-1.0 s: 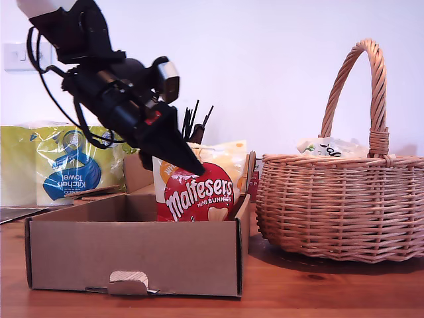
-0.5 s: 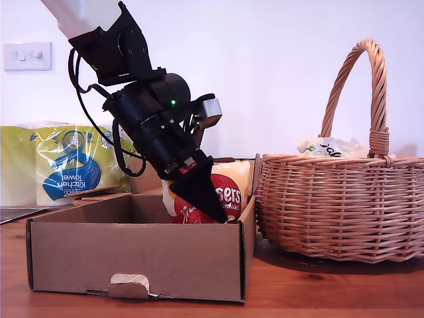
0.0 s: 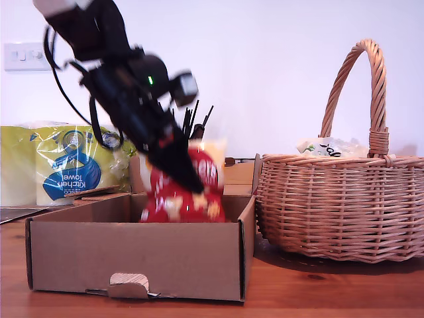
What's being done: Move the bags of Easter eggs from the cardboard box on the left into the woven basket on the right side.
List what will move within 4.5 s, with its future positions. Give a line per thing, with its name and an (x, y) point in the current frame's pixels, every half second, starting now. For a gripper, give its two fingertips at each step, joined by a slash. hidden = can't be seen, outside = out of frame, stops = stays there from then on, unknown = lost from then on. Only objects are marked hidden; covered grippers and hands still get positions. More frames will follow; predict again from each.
red and cream Maltesers bag: (184, 186) (254, 120) (308, 101) (326, 136) (323, 143) (318, 147) stops
left gripper: (201, 191)/(195, 187) (272, 118)/(266, 118) (325, 97)/(319, 98) (346, 138)/(338, 138) (350, 139)/(331, 142) (333, 123)/(307, 131) (281, 110)/(265, 115) (196, 100)/(190, 101) (107, 72)/(103, 74) (43, 30)/(39, 35)

